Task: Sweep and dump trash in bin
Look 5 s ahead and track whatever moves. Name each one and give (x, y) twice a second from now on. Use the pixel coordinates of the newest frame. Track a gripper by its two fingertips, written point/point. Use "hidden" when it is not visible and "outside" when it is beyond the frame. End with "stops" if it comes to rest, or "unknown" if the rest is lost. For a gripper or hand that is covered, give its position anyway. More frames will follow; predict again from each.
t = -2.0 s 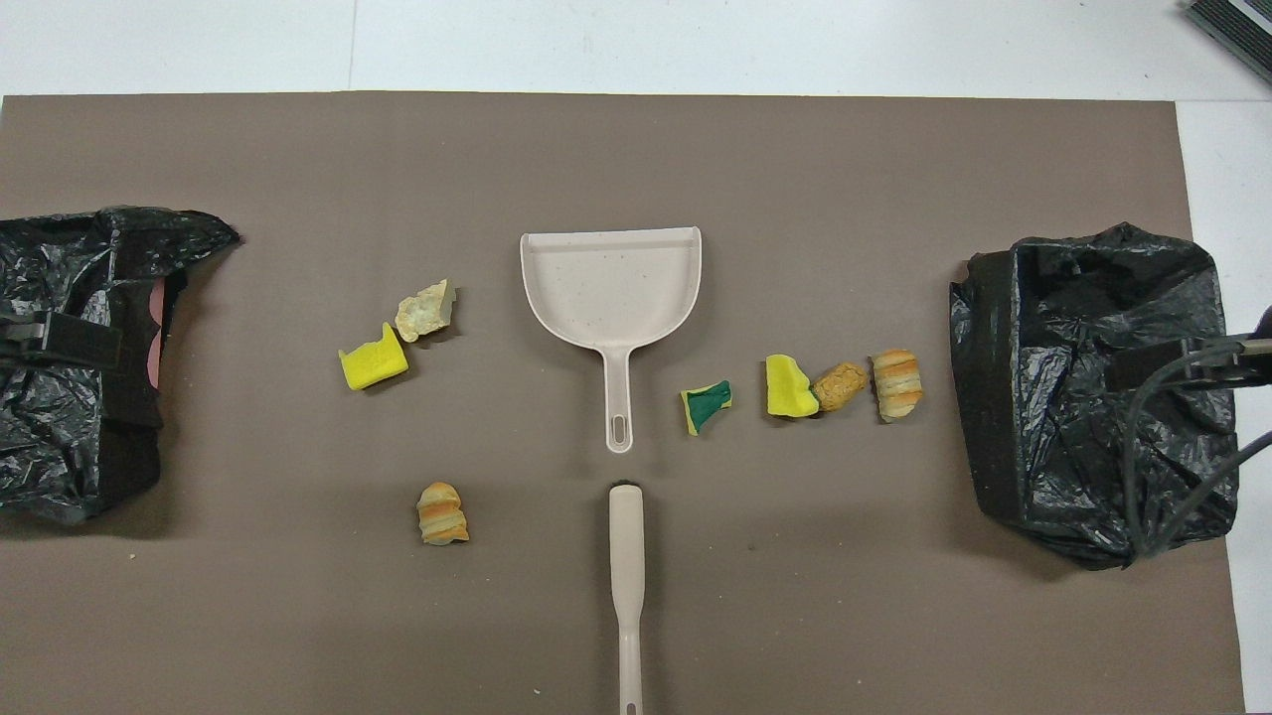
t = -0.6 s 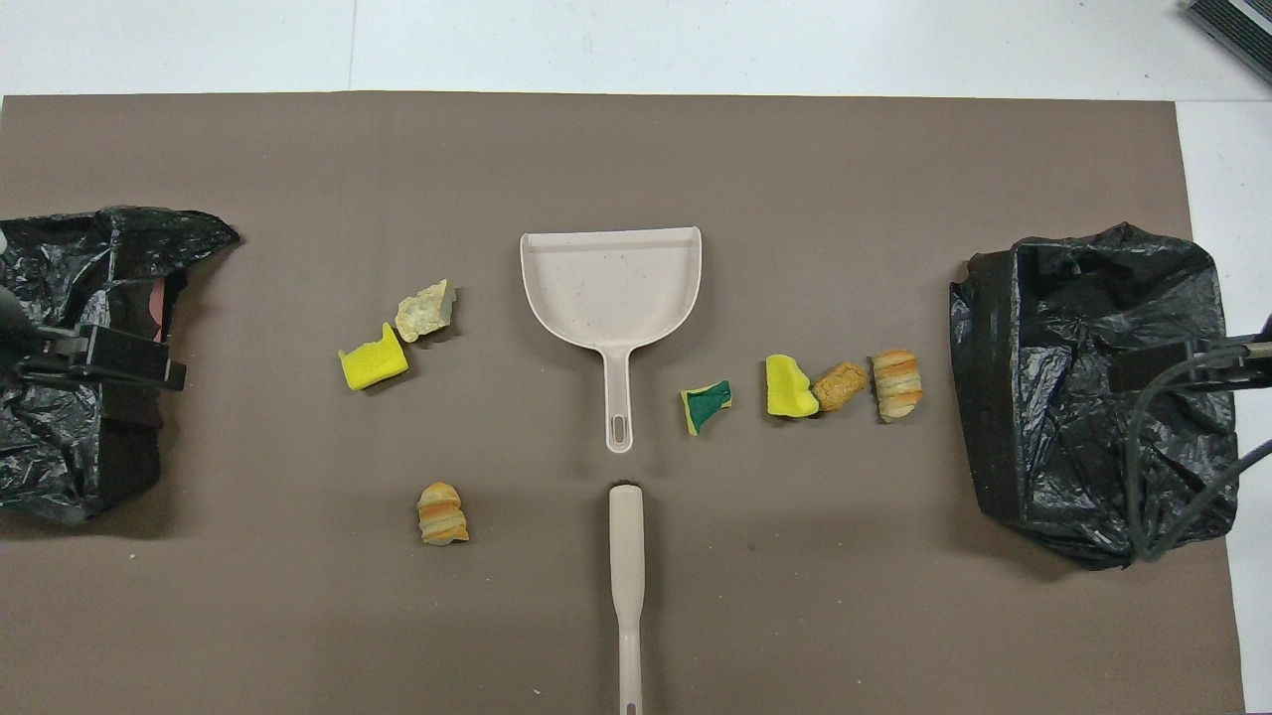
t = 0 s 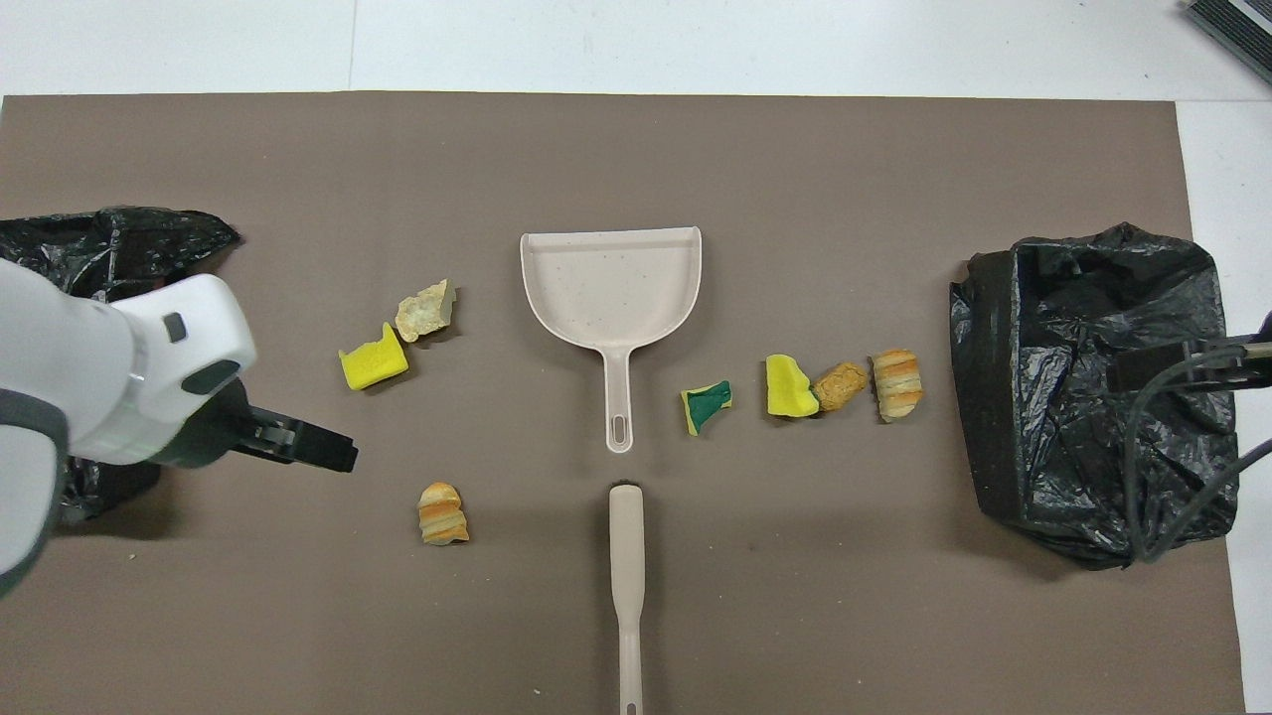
beige hand brush: (628, 588) (628, 588) (628, 588) (628, 588) (628, 588) (613, 588) (500, 557) (449, 562) (420, 535) (411, 464) (378, 421)
yellow sponge piece: (374, 360) (374, 360) (374, 360) (374, 360) (374, 360) (374, 360) (374, 360) (374, 360) (374, 360) (380, 328) (378, 302)
pale pastry chunk: (423, 310) (423, 310) (423, 310) (423, 310) (423, 310) (423, 310) (423, 310) (423, 310) (423, 310) (435, 296) (439, 290)
striped croissant piece: (441, 514) (441, 514) (441, 514) (441, 514) (441, 514) (441, 514) (441, 514) hidden hidden (433, 391) (429, 387)
robot's left gripper: (353, 461)/(270, 442) (486, 524)/(405, 500) (629, 583)/(548, 566) (668, 651)/(592, 639) (661, 658)/(593, 652) (625, 655)/(604, 654) (529, 608)/(507, 616) (489, 589)/(474, 606) (494, 567)/(480, 584) (448, 491)/(432, 505) (424, 465)/(405, 475)
robot's right gripper: (1226, 374)/(1116, 378) (1224, 376)/(1114, 380) (1212, 383)/(1104, 387) (1212, 387)/(1104, 391) (1209, 391)/(1102, 395) (1208, 392)/(1100, 397) (1172, 396)/(1066, 401) (904, 381)/(812, 382) (754, 379)/(675, 375) (690, 398)/(615, 394) (657, 407)/(588, 408)

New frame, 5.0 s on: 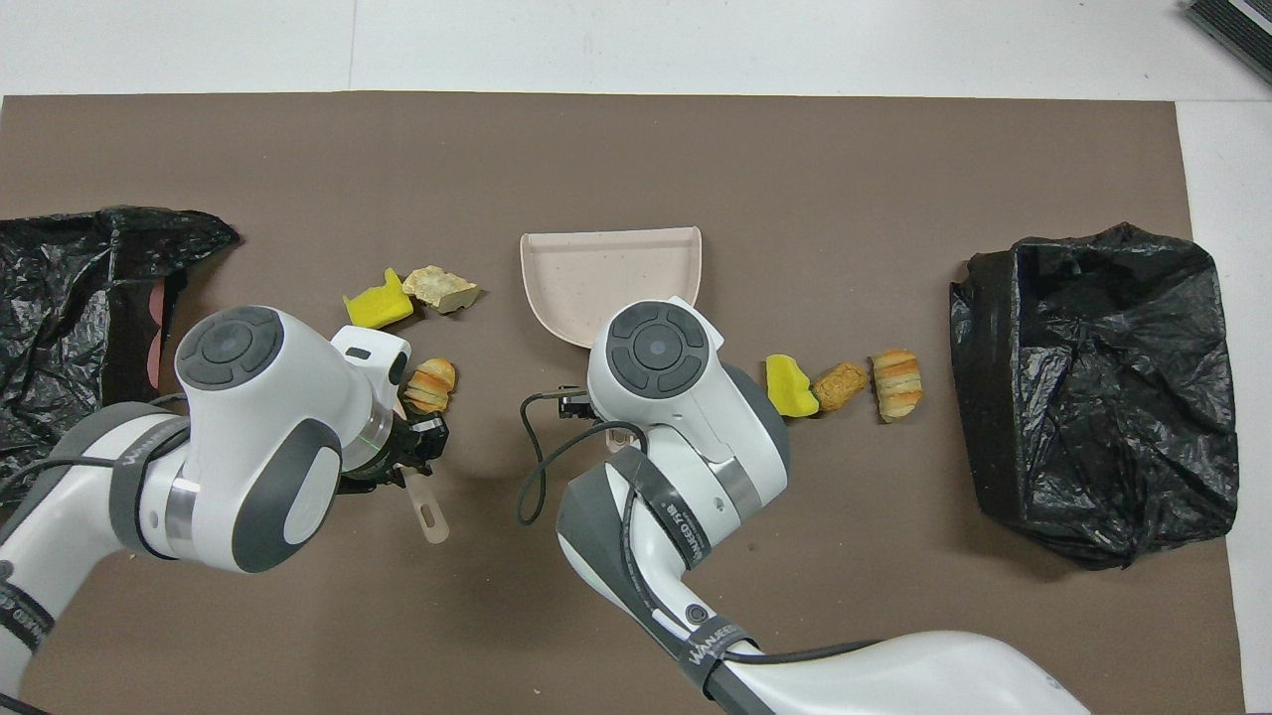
beige dustpan: (612, 298) (612, 298) (574, 308) (558, 354) (563, 382) stops
beige hand brush: (378, 421) (317, 399) (299, 370) (328, 367) (353, 372) (424, 414) (490, 460) (438, 401) (412, 349) (464, 358) (520, 426)
yellow sponge piece: (378, 302) (372, 306) (364, 302) (380, 300) (401, 300) (469, 311) (495, 312) (497, 312) (497, 312) (527, 312) (594, 383)
pale pastry chunk: (439, 290) (437, 292) (426, 296) (433, 298) (443, 298) (472, 278) (479, 272) (479, 272) (479, 272) (533, 273) (600, 339)
striped croissant piece: (429, 387) (429, 389) (429, 389) (429, 389) (429, 389) (482, 408) (549, 427) (564, 430) stops
robot's left gripper: (424, 465)/(405, 475) (340, 446)/(319, 455) (310, 423)/(289, 428) (327, 418)/(308, 420) (347, 422)/(328, 421) (420, 464)/(401, 462) (507, 520)/(487, 516) (432, 457)/(410, 456) (399, 391)/(379, 390) (463, 414)/(444, 409) (503, 477)/(485, 468)
robot's right gripper: (656, 407)/(589, 408) (635, 409)/(611, 410) (651, 398)/(630, 411) (699, 382)/(690, 405) (688, 408)/(680, 432) (686, 412)/(678, 436) (687, 413)/(679, 437) (689, 417)/(680, 440) (692, 427)/(680, 449) stops

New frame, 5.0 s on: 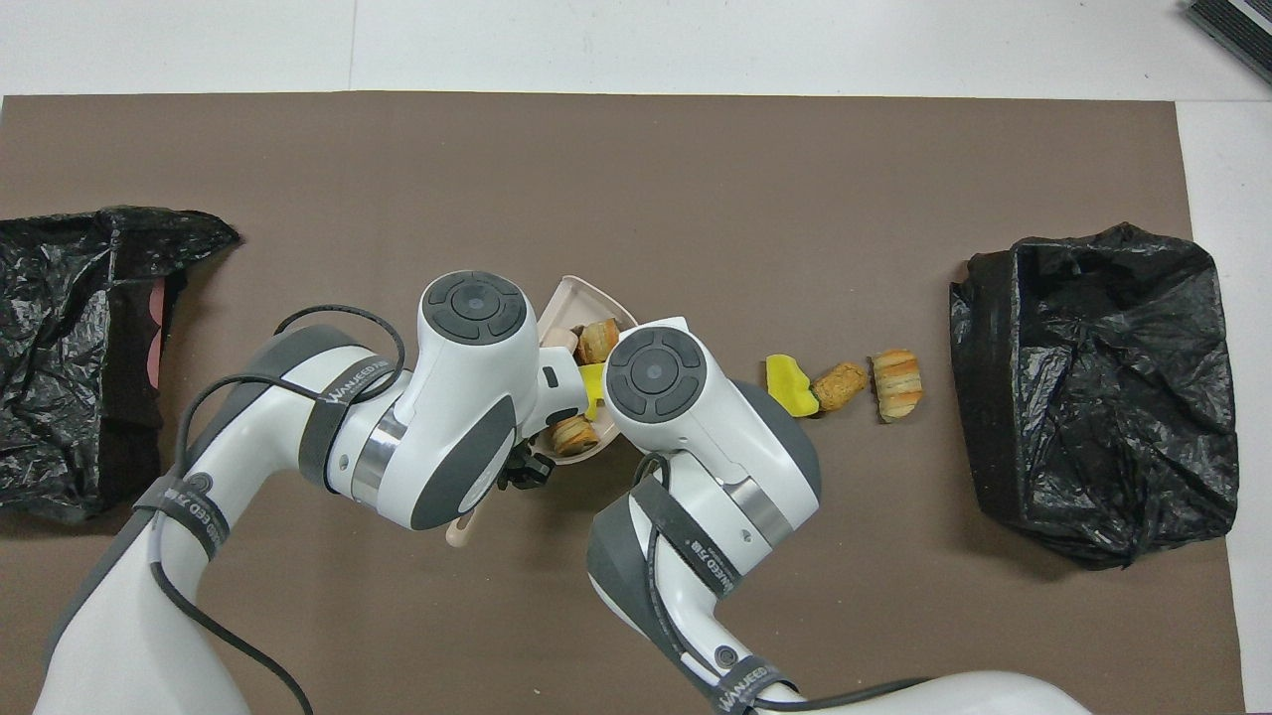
beige dustpan: (572, 381) (578, 377) (755, 331) (974, 326) (1173, 384) (1197, 415) (1197, 413) (1193, 428) (1154, 423) (1089, 406) (875, 334)
beige hand brush: (521, 427) (434, 402) (443, 435) (477, 518) (531, 569) (548, 583) stops
yellow sponge piece: (594, 383) (604, 381) (785, 337) (1003, 333) (1217, 384) (1212, 402) (1160, 401) (1133, 421) hidden hidden (1057, 415)
pale pastry chunk: (600, 340) (602, 338) (778, 288) (983, 280) (1175, 338) (1157, 371) (1106, 370) (1084, 369) (1065, 364) (1049, 360) hidden
striped croissant piece: (572, 427) (569, 419) (735, 380) (947, 383) (1173, 443) (1183, 467) (1125, 478) (1107, 483) hidden hidden hidden
robot's left gripper: (503, 477)/(485, 468) (425, 455)/(405, 450) (426, 468)/(404, 470) (493, 567)/(472, 570) (550, 625)/(529, 629) (564, 605)/(506, 617) (497, 475)/(423, 500) (380, 361)/(299, 388) (235, 342)/(140, 352) (192, 341)/(91, 339) (187, 339)/(85, 337)
robot's right gripper: (694, 430)/(682, 452) (698, 426)/(685, 448) (857, 386)/(841, 410) (1147, 389)/(1134, 417) outside outside outside outside outside outside (970, 463)/(938, 477)

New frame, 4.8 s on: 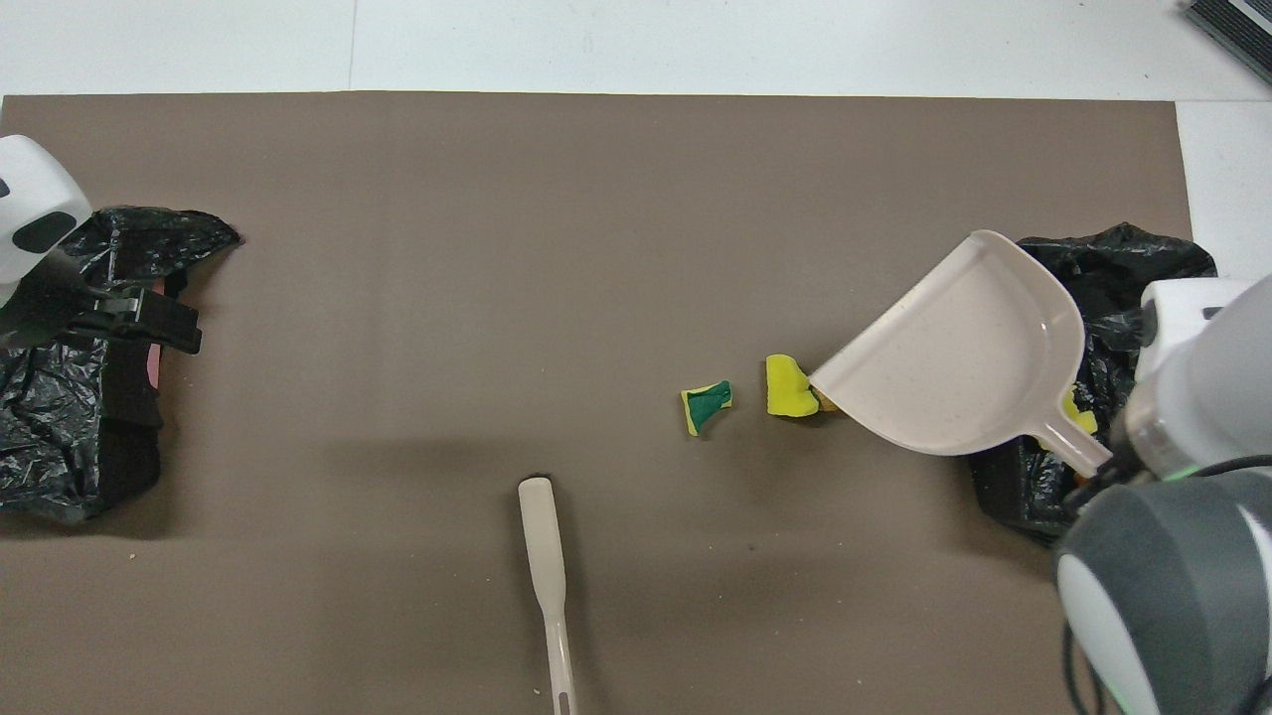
beige dustpan: (970, 360) (747, 300) (598, 267) (559, 261) (547, 262) stops
beige hand brush: (549, 584) (549, 584) (549, 584) (549, 584) (549, 584) (549, 584) (549, 584) (549, 584) (549, 583) (583, 579) (666, 587)
robot's left gripper: (188, 339)/(87, 338) (187, 339)/(85, 337) (187, 339)/(85, 337) (187, 339)/(85, 337) (187, 339)/(85, 337) (186, 339)/(85, 337) (203, 345)/(102, 340) (417, 319)/(318, 311) (571, 348)/(488, 340) (603, 380)/(528, 376) (582, 373)/(539, 375)
robot's right gripper: (1122, 470)/(1094, 492) (807, 440)/(776, 447) (620, 392)/(593, 395) (573, 375)/(548, 376) (579, 369)/(534, 372) (609, 417)/(528, 425) (581, 578)/(501, 599) (600, 644)/(527, 671) (575, 638)/(541, 650) (596, 629)/(576, 637) (703, 626)/(680, 634)

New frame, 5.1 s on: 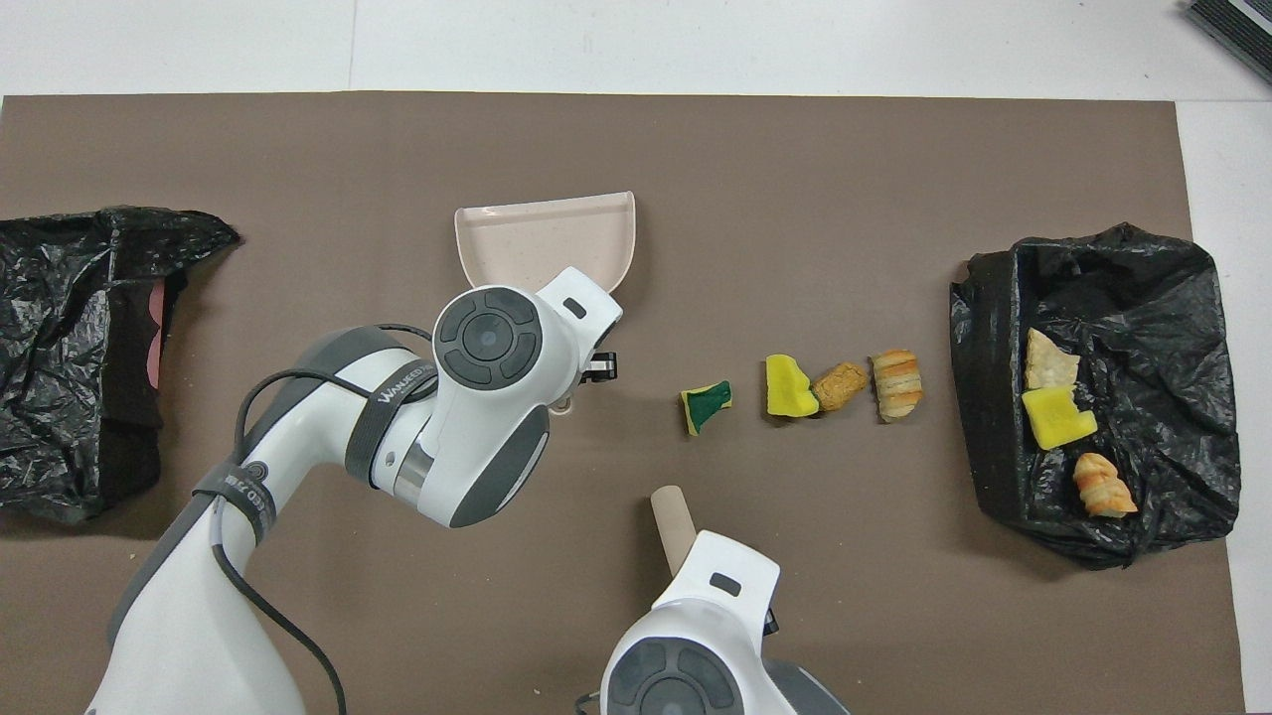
beige dustpan: (547, 266) (547, 266) (547, 266) (545, 266) (528, 257) (435, 255) (393, 289) (410, 322) (467, 356) (533, 392) (574, 413)
beige hand brush: (696, 594) (696, 592) (705, 600) (702, 594) (698, 592) (696, 592) (695, 592) (696, 588) (734, 556) (880, 468) (904, 440)
robot's left gripper: (579, 371)/(542, 373) (566, 357)/(529, 361) (569, 351)/(532, 356) (563, 354)/(539, 356) (527, 350)/(503, 347) (360, 344)/(336, 331) (281, 355)/(265, 334) (286, 369)/(276, 345) (354, 385)/(350, 360) (425, 412)/(423, 387) (478, 440)/(475, 415)
robot's right gripper: (716, 622)/(693, 630) (728, 636)/(707, 645) (740, 652)/(719, 661) (736, 646)/(716, 654) (732, 644)/(713, 653) (744, 622)/(683, 655) (747, 621)/(682, 660) (721, 637)/(700, 650) (764, 604)/(744, 613) (918, 511)/(895, 513) (969, 476)/(946, 478)

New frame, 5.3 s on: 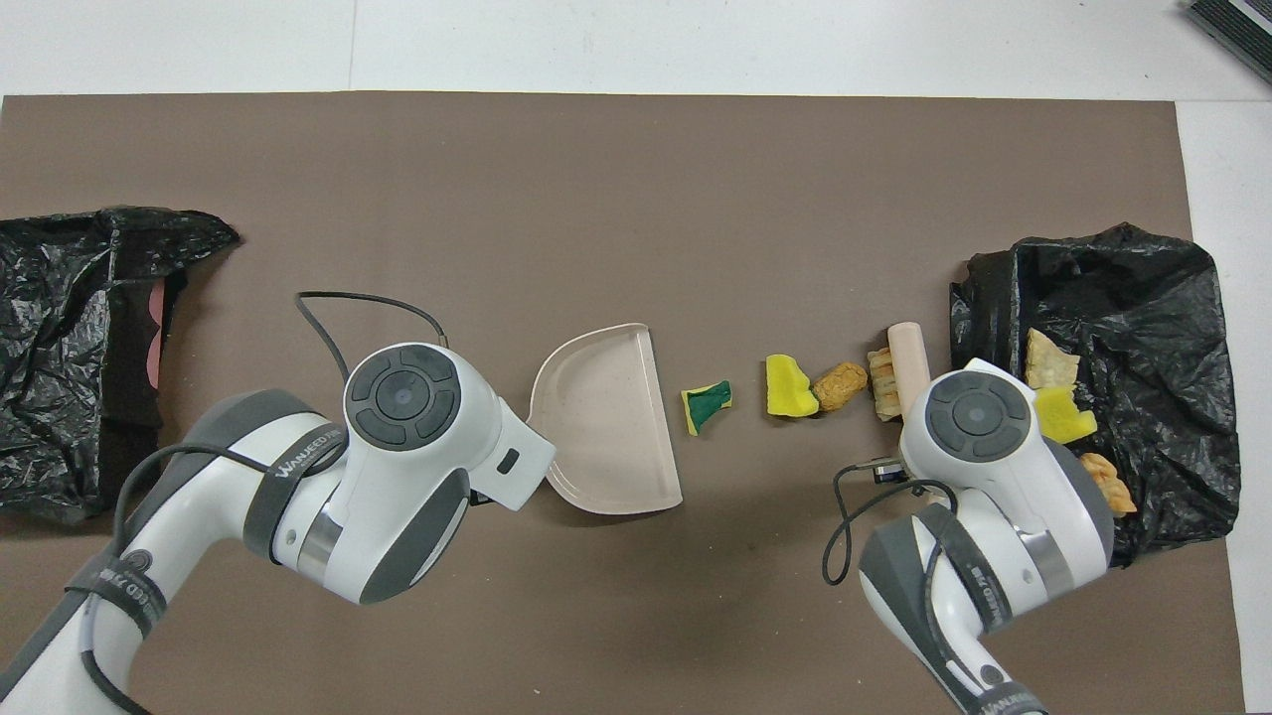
beige dustpan: (598, 425) (598, 425) (597, 424) (588, 412) (538, 374) (418, 329) (270, 338) (109, 372) (13, 379) (4, 367) hidden
beige hand brush: (918, 423) (781, 441) (703, 440) (711, 441) (747, 488) (665, 552) (633, 573) stops
green sponge piece: (704, 405) (637, 401) (590, 403) (565, 392) (508, 354) (388, 309) (242, 312) (161, 328) hidden hidden hidden
yellow and green sponge piece: (789, 387) (703, 397) (632, 415) (608, 406) (552, 368) (432, 323) (284, 332) (116, 364) (20, 377) hidden (8, 314)
brown nugget: (841, 385) (729, 432) (666, 454) (640, 452) (587, 418) (467, 378) (315, 393) (142, 432) (42, 451) hidden (22, 375)
striped pastry piece: (890, 383) (751, 395) (673, 396) (640, 378) (589, 340) (477, 295) (336, 308) (174, 346) (57, 352) (52, 351) (79, 365)
robot's left gripper: (488, 453)/(483, 428) (488, 453)/(483, 429) (489, 455)/(485, 431) (494, 450)/(490, 426) (422, 405)/(417, 380) (283, 352)/(280, 325) (122, 350)/(122, 322) outside outside outside outside
robot's right gripper: (938, 470)/(917, 473) (801, 490)/(781, 493) (700, 498)/(679, 499) (730, 496)/(707, 498) (784, 572)/(759, 575) (676, 618)/(653, 620) (644, 638)/(623, 639) (657, 632)/(626, 634) (695, 536)/(618, 533) (785, 430)/(707, 413) (813, 409)/(730, 397)

